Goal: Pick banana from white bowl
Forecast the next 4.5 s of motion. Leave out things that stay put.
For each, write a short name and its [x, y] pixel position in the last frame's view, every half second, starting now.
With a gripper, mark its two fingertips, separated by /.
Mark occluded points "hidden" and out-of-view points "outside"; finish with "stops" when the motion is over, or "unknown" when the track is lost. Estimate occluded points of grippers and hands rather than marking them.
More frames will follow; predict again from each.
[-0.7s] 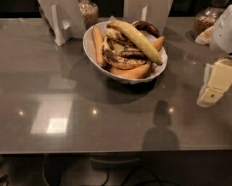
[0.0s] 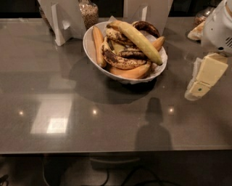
robot gripper: [189, 97]/[188, 36] [169, 87]/[178, 30] [150, 76]/[167, 25] [137, 68]/[160, 21] [131, 63]/[158, 22] [122, 58]/[152, 24] [117, 55]/[146, 25] [116, 51]/[141, 27] [122, 44]/[139, 28] [126, 39]/[139, 28]

